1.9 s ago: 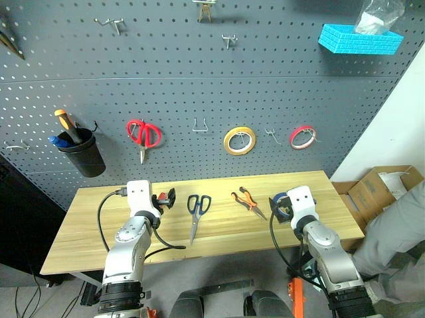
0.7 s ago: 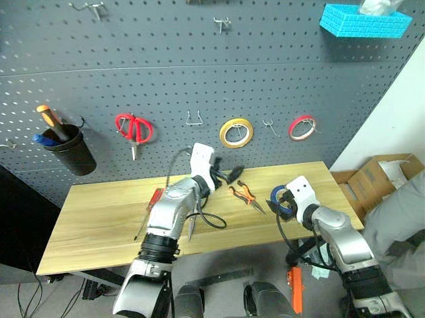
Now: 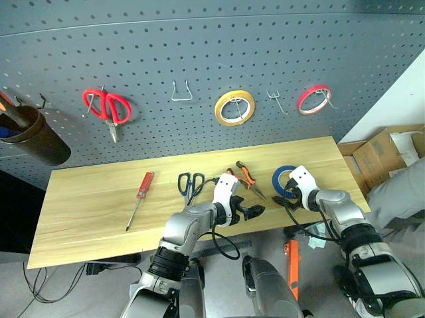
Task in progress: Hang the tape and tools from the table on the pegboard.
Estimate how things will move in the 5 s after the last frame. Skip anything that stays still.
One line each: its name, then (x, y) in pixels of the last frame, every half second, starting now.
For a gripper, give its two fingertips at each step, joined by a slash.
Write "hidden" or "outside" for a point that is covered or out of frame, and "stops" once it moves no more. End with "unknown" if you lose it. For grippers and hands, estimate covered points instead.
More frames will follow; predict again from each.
blue tape roll: (287, 182) (288, 181) (289, 171) (289, 154) (290, 138) (272, 135) (261, 136) (265, 132) (272, 123) (274, 117) (276, 114)
orange and black pliers: (246, 180) (246, 180) (246, 184) (245, 189) (244, 195) (244, 196) (242, 197) (244, 194) (245, 187) (246, 183) (247, 180)
blue-handled scissors: (190, 195) (190, 195) (190, 199) (191, 205) (192, 211) (191, 212) (190, 213) (191, 210) (191, 203) (191, 199) (191, 196)
red-handled screwdriver: (140, 198) (140, 198) (141, 201) (143, 206) (145, 211) (146, 212) (145, 213) (145, 211) (144, 205) (142, 200) (141, 197)
left gripper: (242, 198)/(265, 208) (245, 196)/(267, 205) (241, 187)/(263, 193) (232, 176)/(254, 177) (224, 165)/(246, 161) (224, 166)/(246, 162) (217, 174)/(239, 171) (207, 195)/(228, 196) (204, 210)/(225, 213) stops
right gripper: (272, 198)/(295, 182) (278, 191)/(289, 183) (279, 181)/(285, 176) (276, 167)/(282, 162) (274, 154)/(280, 148) (264, 163)/(280, 148) (257, 184)/(279, 170) (248, 196)/(268, 185) (243, 200)/(260, 186) (243, 195)/(259, 185) (250, 189)/(256, 184)

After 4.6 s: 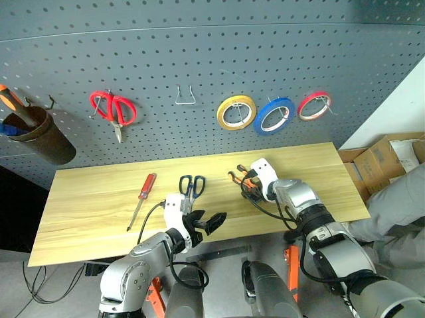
blue tape roll: (274, 116) (277, 114) (283, 115) (282, 123) (281, 130) (281, 134) (283, 137) (284, 140) (285, 138) (285, 137) (287, 134)
orange and black pliers: (246, 182) (247, 180) (244, 171) (225, 123) (206, 75) (202, 72) (203, 83) (205, 80) (205, 72) (206, 64) (207, 58)
blue-handled scissors: (191, 198) (191, 196) (193, 196) (195, 201) (197, 206) (199, 207) (202, 207) stops
red-handled screwdriver: (142, 199) (142, 197) (145, 197) (147, 200) (150, 203) (153, 204) (156, 204) (158, 204) stops
left gripper: (205, 211)/(226, 213) (205, 208)/(227, 210) (206, 200)/(227, 201) (203, 187)/(222, 186) (199, 174)/(217, 172) (195, 173)/(213, 170) (191, 174)/(209, 171) (188, 175)/(207, 172) (187, 177)/(206, 173) (187, 179)/(205, 175) (184, 184)/(203, 180)
right gripper: (243, 193)/(259, 185) (250, 189)/(257, 184) (248, 180)/(254, 176) (228, 136)/(235, 133) (207, 92)/(216, 89) (202, 87)/(210, 84) (202, 97)/(210, 94) (203, 95)/(211, 93) (203, 88)/(212, 86) (204, 80)/(212, 78) (205, 74)/(213, 72)

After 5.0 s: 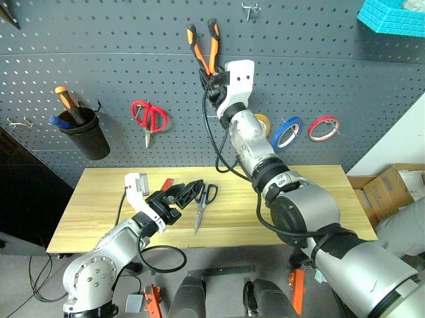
blue tape roll: (287, 134) (291, 132) (296, 131) (296, 130) (290, 128) (275, 123) (274, 121) (276, 121) (278, 126) (279, 130) (282, 141)
orange and black pliers: (207, 58) (210, 65) (216, 93) (219, 99) (214, 101) (197, 99) (195, 98) (199, 97) (202, 101) (206, 105) (214, 114)
blue-handled scissors: (204, 204) (206, 201) (207, 199) (207, 200) (203, 201) (192, 202) (191, 201) (190, 200) (172, 181) (155, 161) (146, 152)
red-handled screwdriver: (158, 201) (160, 198) (162, 196) (161, 196) (156, 198) (145, 202) (144, 202) (147, 201) (148, 202) (150, 203) (157, 206)
left gripper: (184, 184)/(203, 180) (178, 190)/(198, 186) (178, 190)/(198, 186) (181, 185)/(202, 181) (179, 189)/(202, 188) (178, 209)/(205, 212) (179, 210)/(197, 213) (184, 211)/(188, 212) (165, 195)/(169, 195) (146, 178)/(151, 179) (139, 170)/(144, 171)
right gripper: (205, 74)/(213, 72) (207, 80)/(215, 78) (207, 104)/(220, 101) (201, 116)/(231, 109) (222, 155)/(248, 143) (225, 204)/(240, 180) (222, 206)/(236, 180) (221, 202)/(235, 176) (217, 182)/(234, 155) (212, 161)/(232, 135) (207, 141)/(229, 117)

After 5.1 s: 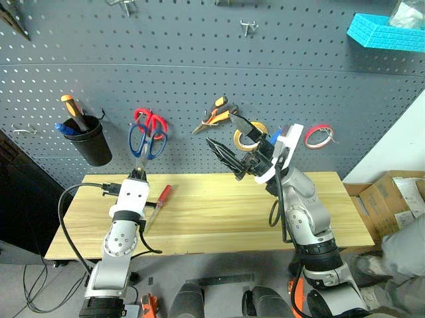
blue tape roll: (283, 142) (281, 145) (281, 146) (281, 147) (280, 141) (278, 126) (276, 111) (273, 110) (276, 121) (282, 138) (281, 141)
orange and black pliers: (216, 115) (216, 119) (216, 121) (215, 122) (211, 116) (201, 101) (191, 86) (187, 85) (197, 95) (214, 112) (215, 115)
blue-handled scissors: (145, 150) (144, 142) (149, 140) (153, 139) (147, 136) (129, 125) (112, 114) (108, 115) (122, 119) (147, 128) (150, 131)
red-handled screwdriver: (158, 207) (159, 209) (159, 210) (159, 210) (156, 209) (148, 203) (141, 197) (151, 200) (128, 177) (92, 118) (90, 71)
left gripper: (137, 168)/(142, 169) (135, 163)/(141, 164) (132, 161)/(150, 161) (130, 159)/(160, 158) (129, 170)/(164, 170) (130, 177)/(162, 176) (131, 184)/(159, 182) (149, 187)/(157, 189) (125, 168)/(132, 168) (87, 108)/(95, 108) (84, 63)/(94, 63)
right gripper: (207, 138)/(229, 114) (205, 139)/(228, 114) (208, 141)/(231, 116) (211, 142)/(233, 118) (210, 153)/(231, 128) (203, 179)/(220, 150) (195, 204)/(209, 172) (191, 197)/(207, 166) (192, 166)/(211, 146) (181, 144)/(203, 124) (180, 143)/(202, 123)

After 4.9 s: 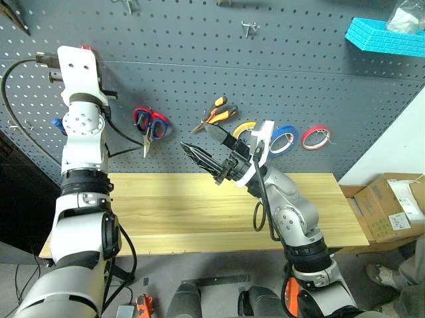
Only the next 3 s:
orange and black pliers: (215, 115) (215, 116) (215, 117) (215, 118) (216, 120) (216, 121) (212, 124)
blue-handled scissors: (149, 131) (150, 131) (151, 132) (152, 133) (153, 135) (155, 137) (153, 140)
red-handled screwdriver: (91, 72) (84, 67) (77, 62) (66, 63) (79, 86) (92, 109) (98, 127)
left gripper: (86, 64)/(95, 64) (79, 59)/(88, 58) (72, 54)/(82, 53) (62, 55)/(75, 54) (86, 79)/(112, 77) (111, 102)/(149, 100) (143, 136)/(183, 134)
right gripper: (181, 142)/(203, 123) (179, 145)/(201, 124) (178, 147)/(199, 126) (179, 149)/(201, 127) (192, 152)/(214, 131) (204, 155)/(227, 135) (226, 159)/(252, 145)

